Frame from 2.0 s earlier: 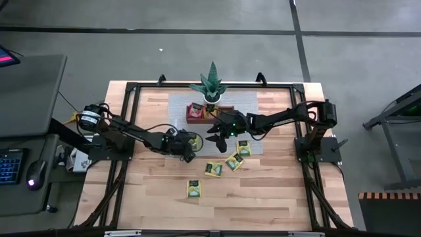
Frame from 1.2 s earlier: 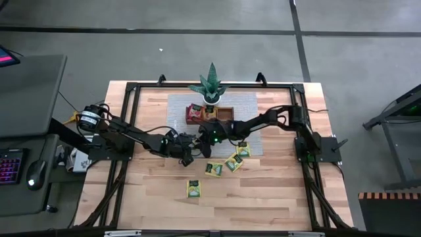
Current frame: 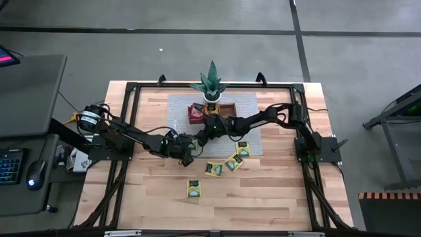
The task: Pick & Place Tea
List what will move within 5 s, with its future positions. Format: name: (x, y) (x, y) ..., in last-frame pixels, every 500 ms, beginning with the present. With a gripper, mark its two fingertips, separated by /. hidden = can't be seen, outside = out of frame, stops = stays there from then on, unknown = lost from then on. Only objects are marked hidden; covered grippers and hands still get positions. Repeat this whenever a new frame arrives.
green tea bag: (195, 144) (195, 144) (195, 144) (195, 144) (196, 141) (197, 138) (216, 124) (220, 118) (224, 111) (226, 106) (227, 105)
robot's left gripper: (184, 145)/(188, 150) (184, 145)/(188, 150) (184, 145)/(188, 150) (184, 146)/(188, 151) (181, 144)/(184, 150) (176, 135)/(180, 141) (175, 129)/(179, 134) (176, 129)/(180, 134) stops
robot's right gripper: (194, 138)/(197, 135) (193, 140)/(196, 138) (194, 140)/(194, 139) (195, 138)/(195, 138) (195, 137)/(195, 137) (198, 134)/(198, 134) (230, 123)/(230, 123) (242, 112)/(242, 112) (238, 105)/(238, 105) (227, 103)/(227, 103) (230, 101)/(230, 101)

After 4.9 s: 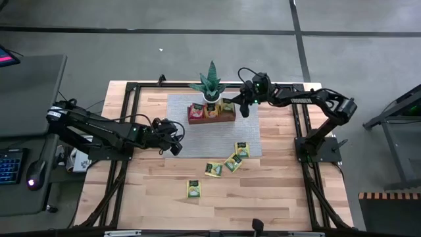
robot's left gripper: (178, 130)/(183, 135) (178, 130)/(183, 135) (178, 130)/(183, 135) (178, 130)/(182, 135) (183, 136)/(186, 142) (211, 137)/(212, 143) (234, 146)/(233, 153) (237, 148)/(239, 154) (243, 152)/(244, 158) (240, 156)/(242, 161) (239, 156)/(241, 161)
robot's right gripper: (230, 101)/(230, 101) (230, 103)/(230, 103) (229, 104)/(229, 104) (228, 105)/(230, 101) (238, 112)/(240, 107) (242, 132)/(244, 127) (245, 144)/(248, 139) stops

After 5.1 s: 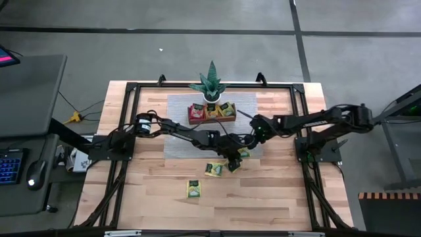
green tea bag: (243, 151) (243, 151) (243, 151) (243, 151) (243, 151) (243, 151) (242, 150) (242, 144) (244, 134) (243, 119) (236, 114)
robot's left gripper: (239, 156)/(241, 161) (239, 156)/(241, 161) (239, 156)/(241, 162) (239, 156)/(241, 162) (239, 156)/(241, 162) (239, 157)/(241, 162) (238, 157)/(240, 163) (240, 154)/(241, 159) (237, 138)/(238, 144) (230, 109)/(231, 115) (212, 97)/(213, 104)
robot's right gripper: (245, 144)/(250, 142) (242, 144)/(245, 142) (244, 145)/(244, 145) (243, 146)/(245, 144) (246, 147)/(248, 146) (246, 145)/(246, 145) (245, 145)/(245, 145) (245, 140)/(245, 140) (249, 131)/(249, 131) (249, 119)/(249, 119) (247, 102)/(247, 102)

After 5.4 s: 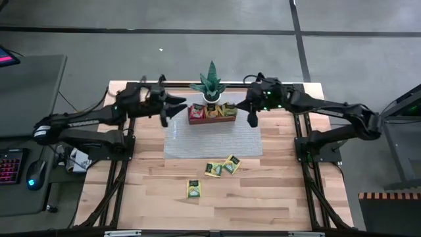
robot's left gripper: (187, 99)/(188, 104) (173, 105)/(173, 108) (174, 107)/(173, 110) stops
robot's right gripper: (236, 107)/(236, 107) (229, 105)/(229, 105) (230, 107)/(230, 107) (231, 105)/(231, 105) (229, 105)/(229, 105) (228, 105)/(228, 105) (229, 105)/(229, 104) (229, 105)/(230, 100) (227, 102)/(228, 99) stops

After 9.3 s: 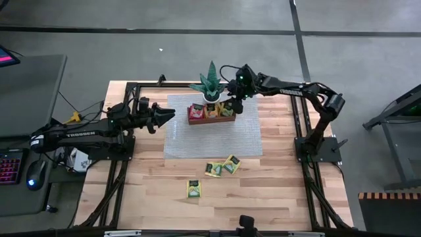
robot's right gripper: (226, 102)/(227, 97) (223, 104)/(223, 99) (224, 104)/(224, 101) (222, 102)/(222, 102) (221, 103)/(221, 103) (219, 104)/(219, 104) (221, 104)/(221, 104) (222, 104)/(222, 104) (223, 104)/(224, 99) (223, 102)/(224, 98) (219, 102)/(220, 97)

